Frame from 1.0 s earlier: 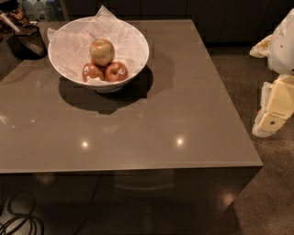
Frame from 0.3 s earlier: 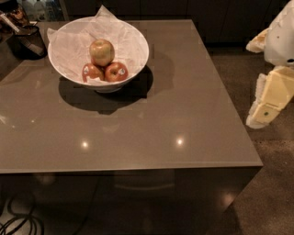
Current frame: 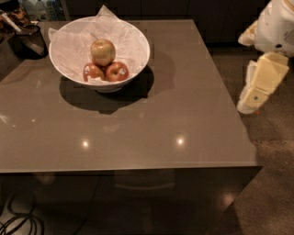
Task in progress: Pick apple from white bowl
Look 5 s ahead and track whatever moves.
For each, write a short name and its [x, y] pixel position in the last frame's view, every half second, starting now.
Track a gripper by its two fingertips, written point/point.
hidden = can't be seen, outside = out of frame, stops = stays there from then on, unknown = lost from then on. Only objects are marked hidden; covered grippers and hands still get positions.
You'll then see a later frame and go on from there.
robot gripper: [244, 110]/[240, 41] [225, 90]/[221, 26] [209, 80]/[205, 17] [180, 64]/[178, 3] [164, 56]/[162, 0] [134, 48]/[133, 0] [122, 50]/[122, 0] [113, 53]/[111, 6] [103, 55]/[100, 12] [101, 59]/[98, 18] [102, 63]/[99, 26]

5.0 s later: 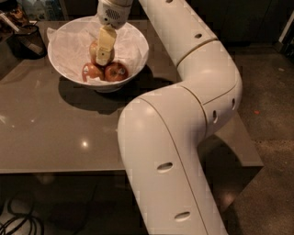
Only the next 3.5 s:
yellow-red apple: [102, 52] [102, 52] [102, 52] [102, 52] [102, 53] [98, 46] [92, 37] [87, 31]
robot gripper: [102, 63]/[99, 26] [100, 65]/[99, 30] [99, 66]/[99, 34] [99, 66]/[100, 40] [99, 65]/[101, 44] [94, 59]/[97, 37] [88, 51]/[91, 28] [84, 45]/[87, 21]

